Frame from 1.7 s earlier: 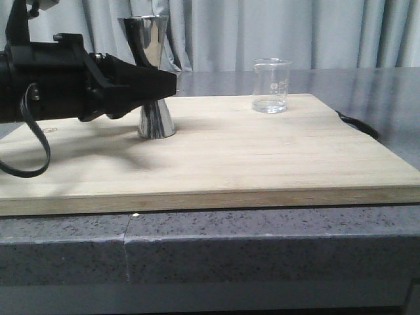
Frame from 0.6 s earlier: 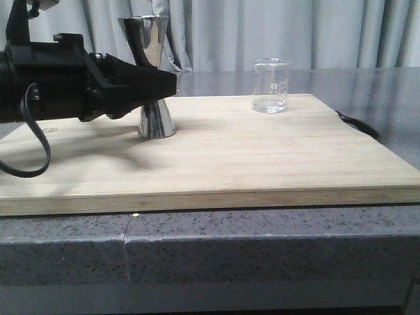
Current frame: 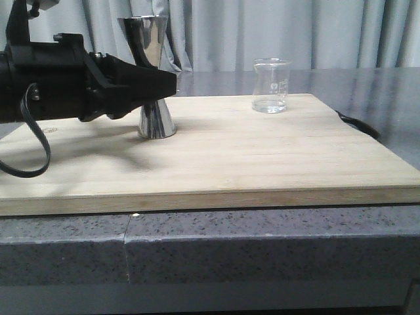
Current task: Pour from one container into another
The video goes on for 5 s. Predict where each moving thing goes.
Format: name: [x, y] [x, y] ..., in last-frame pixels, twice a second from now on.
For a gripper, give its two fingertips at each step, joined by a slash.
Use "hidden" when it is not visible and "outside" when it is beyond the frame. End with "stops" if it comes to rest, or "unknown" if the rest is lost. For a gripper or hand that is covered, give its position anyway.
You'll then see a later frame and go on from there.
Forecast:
robot's left gripper: [173, 87]/[179, 88] [171, 89]/[184, 92] [166, 88]/[189, 94] [158, 85]/[183, 92] [159, 100]/[184, 106] [151, 90]/[176, 97] [129, 75]/[153, 86] outside/[52, 1] outside stops

